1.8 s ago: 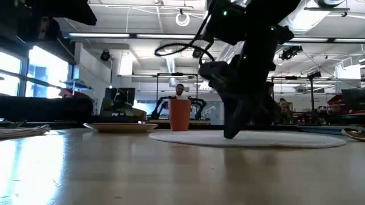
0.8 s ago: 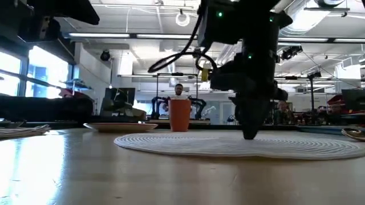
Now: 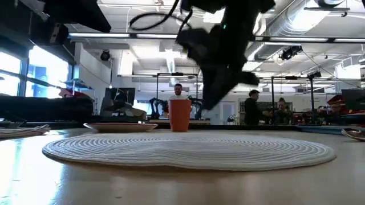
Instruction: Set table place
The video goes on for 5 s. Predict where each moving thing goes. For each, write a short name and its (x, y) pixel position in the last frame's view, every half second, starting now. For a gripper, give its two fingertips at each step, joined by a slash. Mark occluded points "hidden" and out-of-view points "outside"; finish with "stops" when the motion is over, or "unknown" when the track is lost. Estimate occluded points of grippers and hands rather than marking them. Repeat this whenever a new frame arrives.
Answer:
round white woven placemat: (189, 150) (189, 150) (189, 150) (189, 150) (191, 151) (197, 153) (197, 153) (198, 153) (200, 153) (201, 153) (203, 153)
red and white plate: (120, 127) (120, 127) (120, 127) (120, 126) (117, 126) (112, 128) (112, 128) (112, 127) (110, 127) (106, 108) (156, 101)
left gripper: (108, 32)/(110, 28) (121, 73)/(125, 71) (116, 93)/(120, 92) (111, 113)/(115, 112) (105, 116)/(109, 115) (97, 93)/(101, 92) (86, 110)/(90, 110) (80, 121)/(85, 121) (95, 108)/(99, 108) (104, 68)/(108, 67) (105, 40)/(108, 38)
right gripper: (204, 109)/(208, 109) (229, 47)/(233, 49) (217, 51)/(222, 54) (205, 56)/(211, 59) (188, 68)/(196, 73) (162, 93)/(174, 100) (151, 106)/(163, 117) (143, 117)/(153, 131) (148, 120)/(149, 129) (150, 98)/(147, 104) (182, 82)/(183, 86)

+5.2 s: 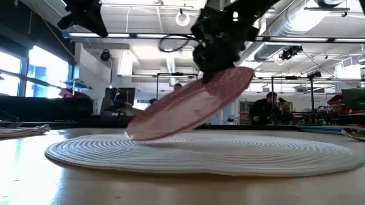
round white woven placemat: (205, 153) (208, 153) (214, 153) (224, 153) (220, 155) (209, 160) (205, 162) stops
red and white plate: (190, 105) (192, 114) (198, 123) (213, 133) (208, 134) (201, 135) stops
folded striped napkin: (22, 132) (22, 132) (22, 132) (22, 132) (22, 132) (22, 132) (23, 132) (34, 133) stops
metal fork: (11, 125) (11, 125) (11, 125) (11, 125) (11, 125) (12, 125) (13, 126) (32, 127) stops
left gripper: (103, 37)/(107, 35) (107, 44)/(111, 42) (111, 50)/(115, 48) (111, 54)/(114, 52) (94, 61)/(97, 60) (60, 82)/(64, 81) (28, 116)/(34, 116) (40, 130)/(46, 130) (82, 93)/(86, 92) (92, 77)/(96, 76) (91, 76)/(96, 75)
right gripper: (204, 81)/(208, 84) (224, 93)/(229, 97) (242, 106)/(248, 112) (253, 124)/(261, 129) (261, 125)/(274, 130) (278, 133)/(283, 134) (266, 101)/(271, 102) (240, 73)/(245, 75) (213, 49)/(217, 52) (181, 73)/(192, 79) (184, 101)/(193, 104)

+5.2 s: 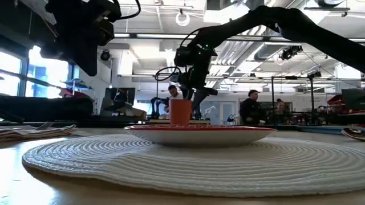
orange cup: (180, 115) (204, 86) (244, 95) (285, 104) (292, 110) (289, 111) (290, 118) (285, 120) (286, 120) (278, 109) (275, 102)
left gripper: (91, 76)/(96, 75) (92, 76)/(96, 75) (94, 76)/(99, 75) (97, 77)/(102, 76) (98, 76)/(103, 75) (101, 75)/(105, 73) (102, 74)/(107, 72) (100, 73)/(104, 71) stops
right gripper: (186, 106)/(192, 110) (208, 74)/(213, 76) (247, 81)/(252, 82) (286, 89)/(291, 88) (293, 95)/(298, 94) (290, 94)/(295, 93) (289, 96)/(294, 96) (275, 100)/(278, 100) (270, 122)/(274, 122) (269, 102)/(274, 102) (275, 87)/(279, 87)

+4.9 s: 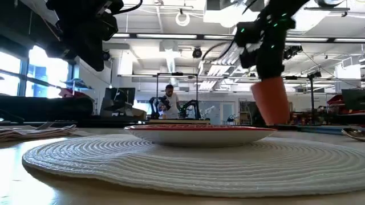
orange cup: (271, 101) (293, 107) (295, 110) (298, 113) stops
left gripper: (99, 71)/(103, 69) (100, 71)/(105, 69) (103, 69)/(108, 68) (103, 69)/(108, 68) (146, 33)/(149, 30) (118, 12)/(120, 9) (104, 17)/(106, 13) (99, 26)/(101, 23) (94, 36)/(95, 32) (94, 41)/(95, 37) (95, 45)/(96, 41)
right gripper: (269, 86)/(274, 85) (296, 93)/(301, 92) (298, 96)/(302, 95) (286, 99)/(291, 99) (277, 45)/(280, 52) (307, 7)/(297, 22) (311, 5)/(302, 21) (308, 10)/(304, 26) (304, 15)/(306, 31) (293, 16)/(293, 30) (283, 17)/(281, 30)

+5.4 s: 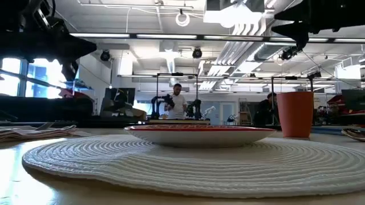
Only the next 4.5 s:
left gripper: (95, 49)/(96, 45) (95, 50)/(96, 46) (95, 51)/(96, 47) (95, 52)/(96, 48) (94, 51)/(95, 47) (92, 49)/(93, 45) (90, 47)/(90, 43) (87, 45)/(87, 41) stops
right gripper: (274, 17)/(271, 29) (287, 16)/(280, 28) (289, 28)/(283, 38) (284, 49)/(282, 55) stops

